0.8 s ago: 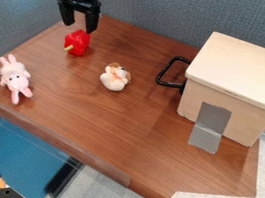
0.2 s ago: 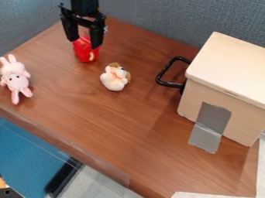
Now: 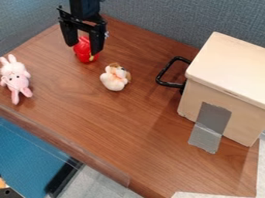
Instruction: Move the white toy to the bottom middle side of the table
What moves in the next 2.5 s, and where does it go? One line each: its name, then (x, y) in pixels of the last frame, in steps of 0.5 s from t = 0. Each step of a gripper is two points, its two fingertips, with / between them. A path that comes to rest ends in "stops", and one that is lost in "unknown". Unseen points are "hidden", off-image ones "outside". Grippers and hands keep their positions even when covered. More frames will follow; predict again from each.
white plush dog: (116, 77) (116, 77) (116, 77) (116, 76) (110, 69) (104, 103)
black robot gripper: (72, 45)/(96, 53) (86, 61)/(110, 71) (97, 73)/(120, 83) (102, 76)/(121, 84) (99, 71)/(114, 78) (94, 103)/(109, 111)

